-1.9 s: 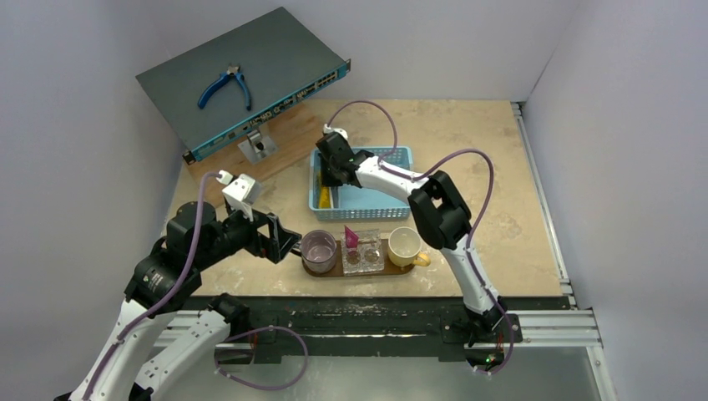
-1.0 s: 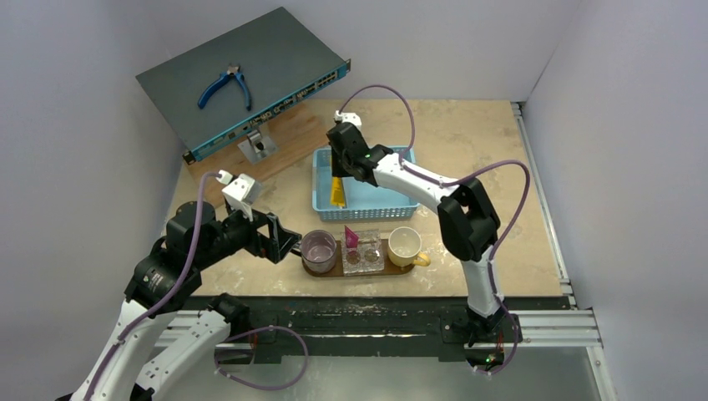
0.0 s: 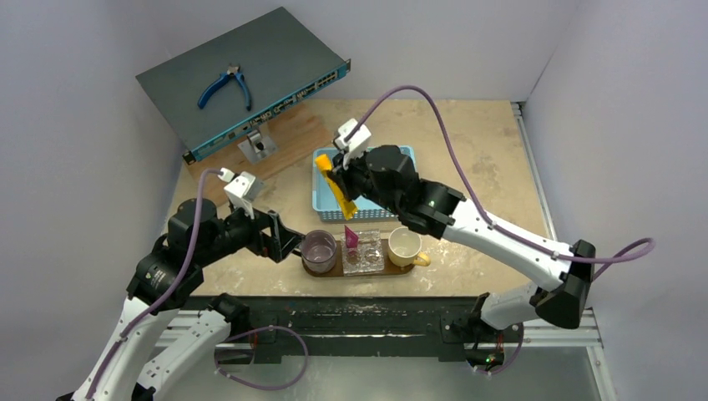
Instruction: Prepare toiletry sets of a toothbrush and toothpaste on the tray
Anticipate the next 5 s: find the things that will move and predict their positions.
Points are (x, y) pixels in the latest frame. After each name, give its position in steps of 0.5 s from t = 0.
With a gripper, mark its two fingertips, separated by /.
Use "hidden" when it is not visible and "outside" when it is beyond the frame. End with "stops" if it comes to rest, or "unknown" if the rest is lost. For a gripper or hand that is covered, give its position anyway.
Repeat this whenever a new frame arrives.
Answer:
yellow toothpaste tube: (337, 187) (347, 216) (343, 241) (336, 259) (333, 258) (327, 258) (325, 258) (320, 247) (308, 232) stops
robot's left gripper: (277, 219)/(304, 235) (283, 222)/(308, 230) (295, 229)/(315, 237) (302, 248)/(317, 261) (301, 262)/(311, 277) (304, 272)/(309, 281) (305, 274)/(308, 278) (298, 263)/(302, 268) (287, 252)/(292, 257) (288, 251)/(293, 258) (294, 251)/(298, 258)
robot's right gripper: (331, 171)/(331, 171) (339, 203)/(339, 203) (335, 238)/(335, 238) (327, 264)/(327, 264) (314, 265)/(314, 265) (309, 267)/(309, 267) (312, 270)/(310, 259) (330, 233)/(338, 211) (347, 191)/(363, 176) (345, 211)/(349, 199) (340, 222)/(338, 211)

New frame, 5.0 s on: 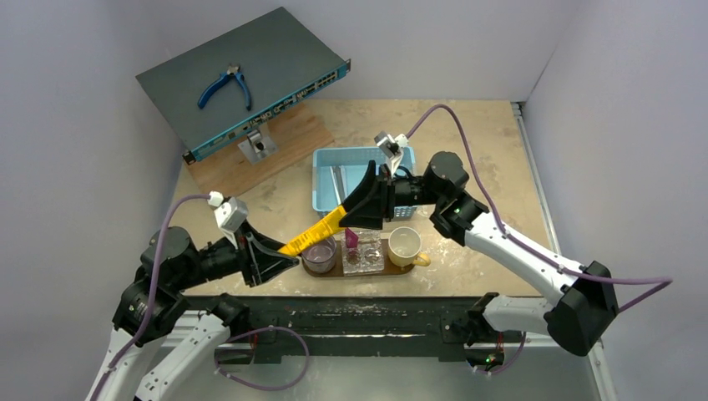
yellow toothpaste tube: (314, 231) (316, 232) (319, 235) (323, 238) (321, 237) (334, 230) (360, 224) (382, 221) (374, 229) (372, 230) (368, 234)
robot's left gripper: (294, 251)/(298, 258) (297, 250)/(300, 257) (300, 249)/(305, 261) (309, 253)/(311, 259) (301, 240)/(308, 258) (281, 224)/(303, 247) (276, 220)/(301, 242) stops
robot's right gripper: (340, 223)/(337, 212) (334, 229)/(333, 226) (332, 236)/(332, 236) (329, 241)/(329, 241) (328, 237)/(328, 237) (352, 217)/(352, 217) (392, 206)/(392, 206) (387, 219)/(387, 219) (379, 226)/(379, 226) (377, 226)/(377, 226) (373, 228)/(373, 228)

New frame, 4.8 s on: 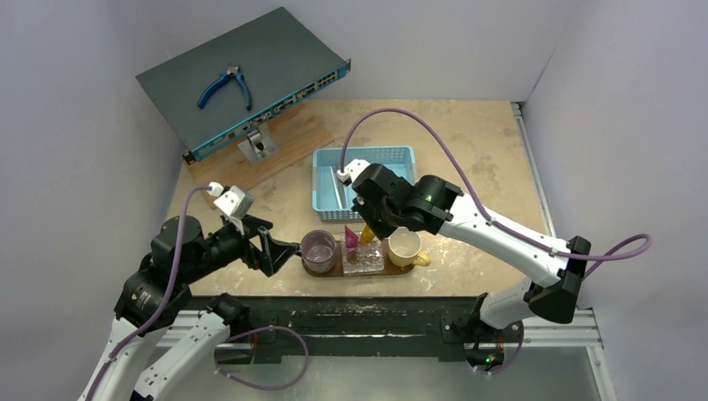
robot's right gripper: (374, 226)/(374, 226) (372, 233)/(372, 233) (369, 236)/(369, 236) (369, 236)/(369, 236) (371, 235)/(371, 235) (366, 235)/(374, 227) (352, 210)/(366, 198) (346, 183)/(362, 174) (342, 184)/(356, 179) (345, 184)/(354, 181) (345, 188)/(353, 185)

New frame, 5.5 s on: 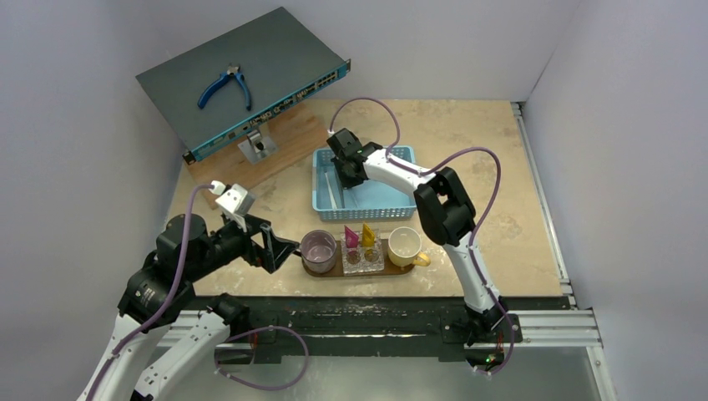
light blue toothbrush: (351, 187) (354, 187) (362, 182) (359, 187) (349, 198) (345, 234) (335, 240) (337, 240) (337, 240) (337, 235) (337, 231)
robot's left gripper: (271, 223)/(298, 242) (271, 222)/(299, 242) (270, 221)/(298, 240) (272, 221)/(300, 239) (283, 213)/(310, 226) (297, 218)/(320, 226) (308, 233)/(318, 239) (313, 241)/(316, 243) (312, 241)/(313, 241) (305, 237)/(306, 238) (302, 230)/(303, 231)
robot's right gripper: (350, 186)/(350, 186) (352, 186)/(352, 186) (353, 167)/(353, 167) (345, 166)/(345, 166) (350, 190)/(350, 190) (343, 226)/(343, 226) (335, 240)/(335, 240) (333, 241)/(333, 241) (334, 242)/(335, 240) (351, 245)/(357, 227) (371, 250)/(379, 228)

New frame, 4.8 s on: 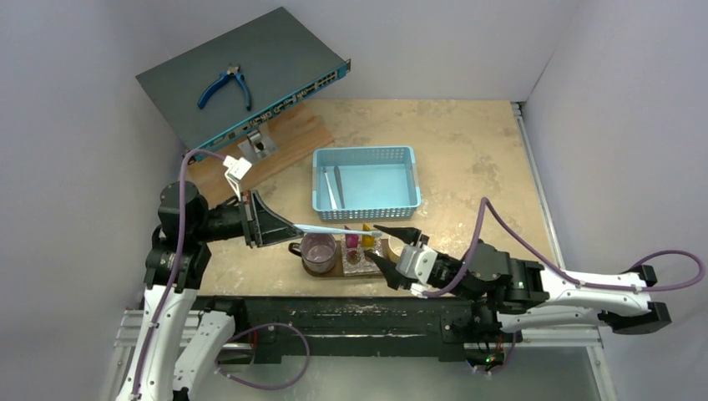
light blue toothbrush: (337, 230) (336, 234) (341, 246) (340, 248) (335, 255) (335, 258) (340, 255) (339, 256) (338, 261) (328, 261) (328, 252)
robot's left gripper: (302, 231)/(303, 231) (302, 232)/(302, 233) (304, 240)/(303, 241) (304, 243)/(303, 243) (305, 240)/(303, 247) (299, 237)/(304, 247) (295, 239)/(303, 248) (294, 239)/(303, 248) (295, 241)/(305, 249) (295, 240)/(305, 248) (279, 228)/(297, 232)
robot's right gripper: (363, 249)/(371, 228) (373, 255)/(379, 233) (372, 261)/(375, 243) (371, 255)/(371, 254) (365, 259)/(365, 258) (356, 262)/(356, 261) (353, 257)/(353, 256) (352, 259)/(352, 258) (346, 267)/(346, 266) (339, 264)/(339, 263) (348, 252)/(348, 251)

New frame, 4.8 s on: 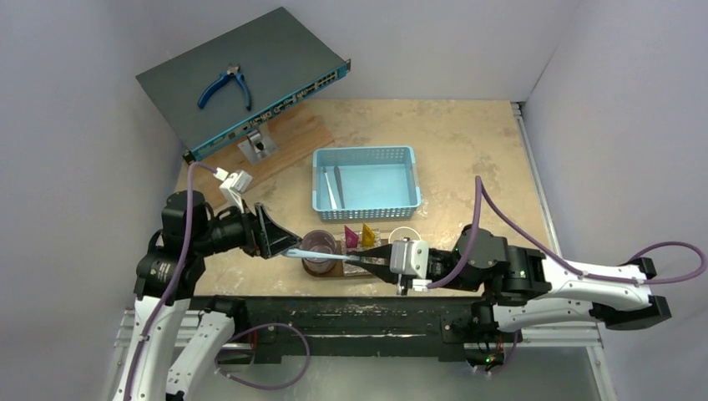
light blue toothbrush: (324, 256) (335, 245) (368, 252) (382, 248) (379, 249) (375, 252) (375, 254) stops
robot's left gripper: (286, 233)/(301, 238) (265, 223)/(286, 227) (257, 223)/(281, 227) (269, 224)/(292, 231) stops
robot's right gripper: (345, 257)/(345, 256) (351, 244)/(351, 243) (383, 246)/(384, 246) (392, 239)/(393, 238) (384, 240)/(385, 240) (380, 244)/(380, 244) (380, 245)/(381, 244) (379, 245)/(380, 245) (377, 247)/(377, 247) stops

